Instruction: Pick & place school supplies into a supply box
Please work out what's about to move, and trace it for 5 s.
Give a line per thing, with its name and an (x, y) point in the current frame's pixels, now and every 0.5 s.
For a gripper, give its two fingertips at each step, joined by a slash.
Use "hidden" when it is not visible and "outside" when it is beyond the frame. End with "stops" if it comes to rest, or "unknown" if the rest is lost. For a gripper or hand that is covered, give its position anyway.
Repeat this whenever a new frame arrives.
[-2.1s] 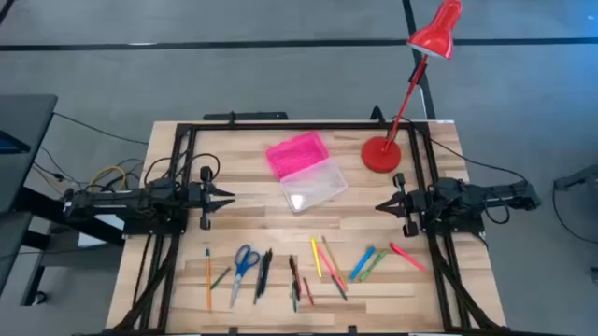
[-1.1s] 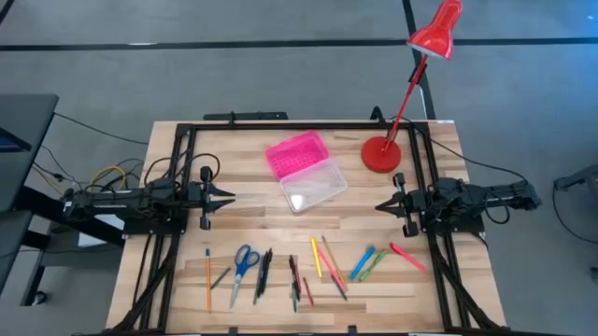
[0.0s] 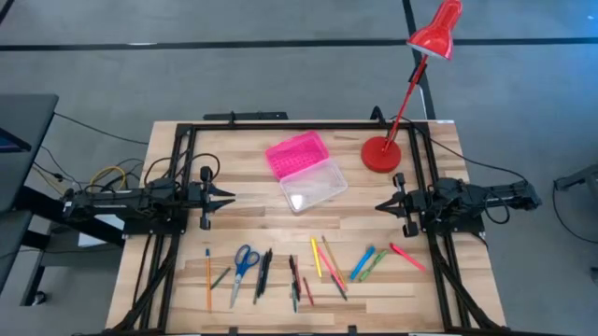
robot's left gripper: (235, 196)/(235, 200) (235, 196)/(235, 200) (235, 196)/(235, 200) (235, 191)/(235, 194) (234, 183)/(234, 184) (233, 181)/(233, 182) (231, 176)/(232, 177) (228, 169)/(228, 170) (226, 168)/(226, 169) (228, 176)/(228, 177) (201, 167)/(199, 170)
robot's right gripper: (375, 208)/(375, 208) (375, 208)/(375, 208) (375, 208)/(375, 208) (375, 208)/(375, 208) (377, 205)/(377, 205) (380, 198)/(380, 198) (404, 169)/(404, 169) (422, 163)/(422, 163) (381, 168)/(381, 168) (347, 180)/(344, 172) (333, 191)/(329, 177)

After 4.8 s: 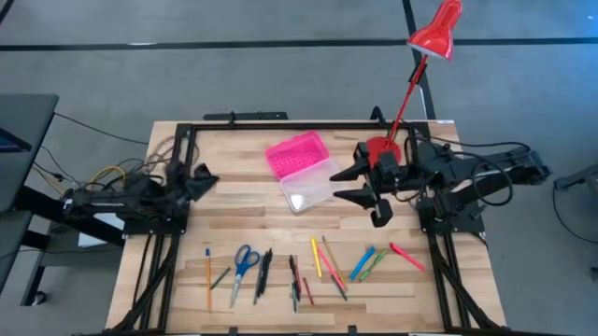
robot's left gripper: (216, 176)/(215, 179) (193, 166)/(190, 170) (252, 191)/(250, 196) (250, 230)/(250, 234) (246, 238)/(246, 242) (254, 230)/(254, 234) (255, 223)/(256, 227) (255, 224)/(256, 228) (256, 222)/(257, 226) (252, 220)/(252, 224) (252, 218)/(252, 222)
robot's right gripper: (333, 191)/(330, 178) (333, 190)/(329, 177) (332, 202)/(329, 190) (346, 229)/(345, 221) (378, 237)/(381, 230) (390, 234)/(396, 229) (398, 217)/(405, 212) (401, 201)/(406, 197) (403, 202)/(409, 199) (405, 200)/(411, 197) (412, 197)/(412, 196)

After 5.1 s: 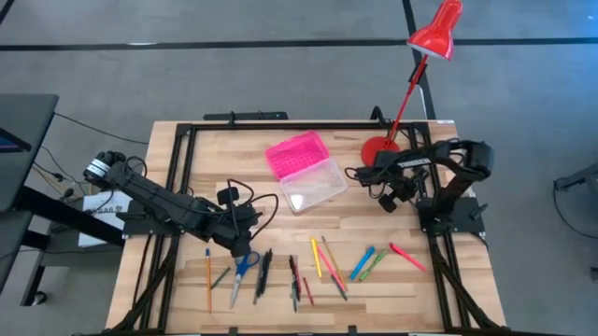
dark gray pen: (414, 208) (410, 207) (406, 206) (405, 225) (405, 237) (405, 245) stops
robot's right gripper: (413, 197)/(413, 197) (409, 197)/(409, 197) (405, 207)/(405, 207) (392, 204)/(392, 204) (397, 213)/(397, 213) (404, 236)/(404, 235) (404, 252)/(407, 244) (408, 252)/(411, 245) (406, 249)/(408, 243) stops

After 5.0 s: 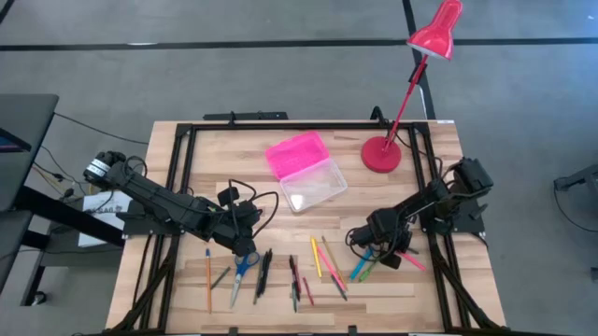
dark gray pen: (406, 247) (394, 243) (383, 238) hidden hidden hidden hidden hidden hidden (319, 190) (318, 190)
robot's right gripper: (404, 246)/(404, 245) (397, 240)/(397, 240) (383, 232)/(383, 232) (371, 232)/(371, 232) (356, 219)/(356, 219) (330, 192)/(330, 192) (321, 182)/(321, 182) (319, 186)/(319, 186) (318, 187)/(318, 185) (329, 178)/(330, 174) (349, 171)/(350, 168)

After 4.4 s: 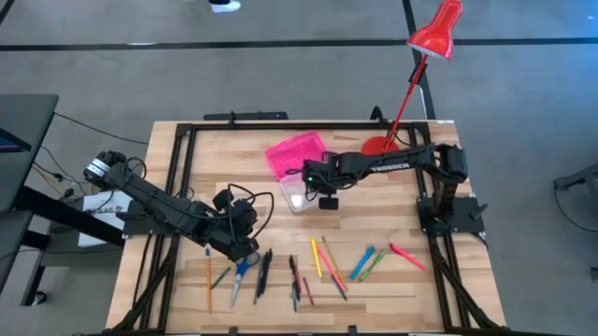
dark gray pen: (319, 190) (318, 190) (318, 190) (317, 191) (315, 191) (313, 192) (311, 192) (312, 200) stops
robot's left gripper: (255, 217)/(257, 220) (255, 216)/(257, 220) (255, 216)/(257, 220) (255, 216)/(257, 220) (255, 216)/(257, 220) (255, 218)/(257, 221) (255, 216)/(257, 220) (255, 217)/(256, 221) (236, 253)/(237, 257) (205, 262)/(208, 263) (202, 264)/(210, 267)
robot's right gripper: (323, 183)/(323, 179) (349, 168)/(351, 165) (351, 178)/(351, 177) (348, 188)/(348, 187) (341, 200)/(341, 200) (348, 181)/(348, 181) (342, 193)/(342, 193) (347, 196)/(347, 196) (341, 194)/(341, 194) (344, 195)/(344, 195) (340, 190)/(341, 185)

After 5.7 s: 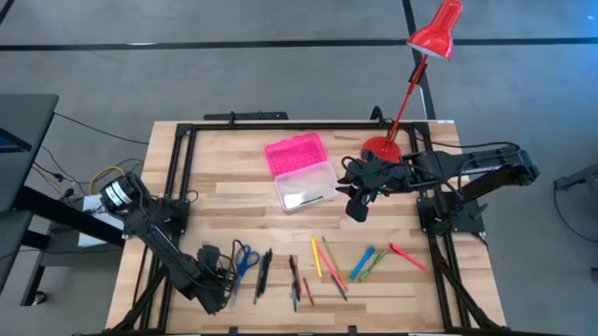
orange pencil with blue eraser: hidden hidden hidden hidden (226, 249) (250, 217) (274, 185) (288, 176) (296, 182) (304, 189) (304, 189)
robot's left gripper: (204, 272)/(216, 276) (210, 277)/(216, 278) (219, 272)/(220, 273) (222, 261)/(222, 262) (223, 242)/(223, 242) (246, 212)/(246, 212) (282, 175)/(282, 175) (309, 175)/(309, 175) (309, 184)/(309, 184) (304, 183)/(305, 185) (302, 182)/(302, 184)
robot's right gripper: (336, 189)/(338, 183) (336, 189)/(338, 183) (338, 189)/(340, 183) (338, 189)/(340, 184) (339, 196)/(340, 190) (339, 196)/(341, 191) (339, 197)/(341, 191) (339, 200)/(341, 195) (344, 208)/(346, 203) (347, 213)/(349, 207) (365, 219)/(367, 214)

